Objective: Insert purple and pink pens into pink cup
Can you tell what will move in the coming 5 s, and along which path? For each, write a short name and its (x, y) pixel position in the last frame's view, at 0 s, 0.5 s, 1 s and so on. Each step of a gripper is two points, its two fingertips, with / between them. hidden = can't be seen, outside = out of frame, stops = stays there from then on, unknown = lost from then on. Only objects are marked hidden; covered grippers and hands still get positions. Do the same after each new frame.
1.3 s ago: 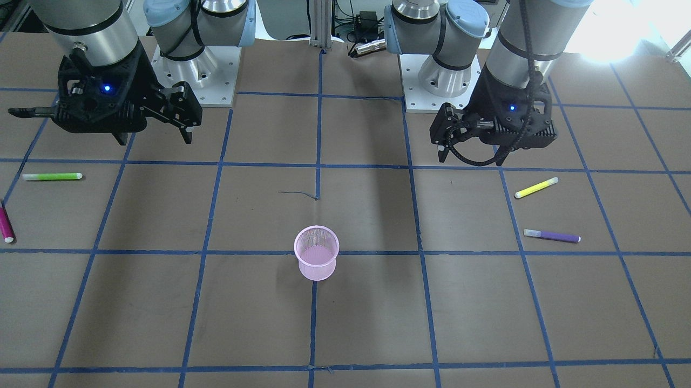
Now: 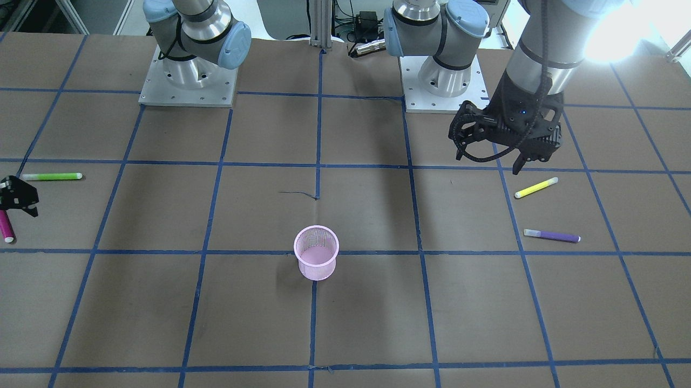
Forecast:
pink pen: (4, 222) (4, 222) (4, 222) (4, 222) hidden hidden hidden (106, 222) (233, 214) (308, 233) (315, 240)
robot's left gripper: (511, 172)/(460, 159) (565, 188)/(524, 158) (596, 201)/(570, 163) (595, 228)/(584, 192) (594, 256)/(588, 224) (580, 258)/(576, 227) (577, 257)/(573, 227) (575, 255)/(571, 229) (573, 254)/(570, 232) (570, 247)/(569, 240) (578, 243)/(577, 241)
robot's right gripper: (34, 213)/outside outside (17, 225)/outside (21, 228)/outside (17, 232)/(3, 241) (11, 232)/(3, 237) (13, 236)/(4, 241) (126, 234)/(116, 241) (255, 222)/(246, 228) (321, 241)/(312, 248) (329, 249)/(321, 255)

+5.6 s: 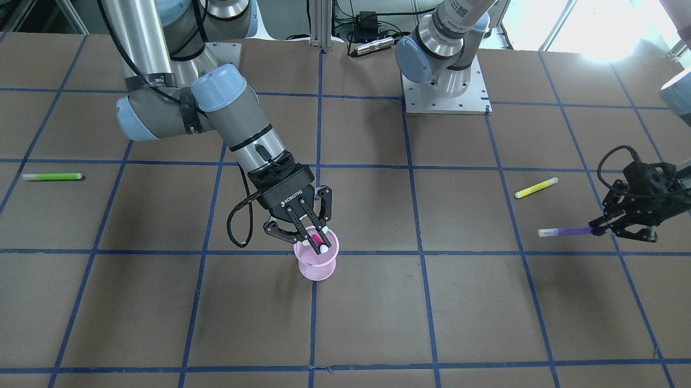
pink pen: (316, 239) (312, 255) stops
purple pen: (568, 231) (540, 219) (492, 211) (450, 214) (411, 220) (372, 227) (344, 229) (328, 233) (323, 248) (320, 259) (320, 259)
robot's left gripper: (592, 232)/(590, 229) (569, 217)/(568, 213) (520, 202)/(518, 199) (468, 204)/(466, 201) (427, 213)/(426, 210) (388, 219)/(388, 216) (356, 219)/(357, 216) (338, 222)/(339, 220) (326, 230)/(339, 212) (355, 227)/(370, 199) (446, 230)/(433, 201)
robot's right gripper: (327, 245)/(320, 251) (331, 247)/(300, 267) (261, 272)/(208, 292) (200, 204)/(146, 210) (179, 129)/(123, 129) (164, 141)/(105, 139) (157, 153)/(95, 154) (126, 157)/(65, 155) (121, 157)/(59, 155) (122, 156)/(60, 154) (191, 147)/(133, 153)

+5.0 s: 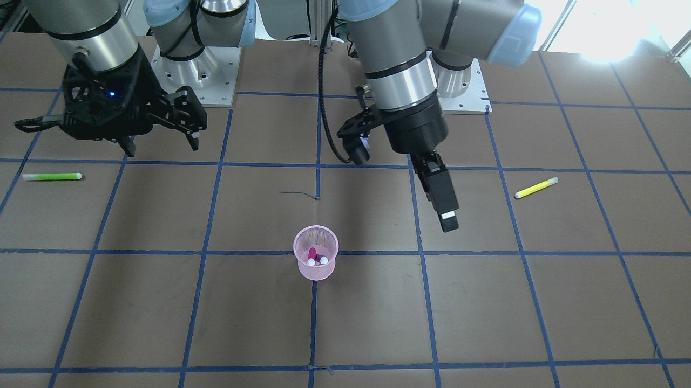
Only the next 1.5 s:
robot's left gripper: (451, 230)/(436, 202) (513, 215)/(467, 190) (518, 167)/(461, 154) (514, 143)/(460, 136)
robot's right gripper: (194, 147)/(135, 152) (191, 151)/(132, 155) (178, 151)/(118, 153) (177, 149)/(118, 151)

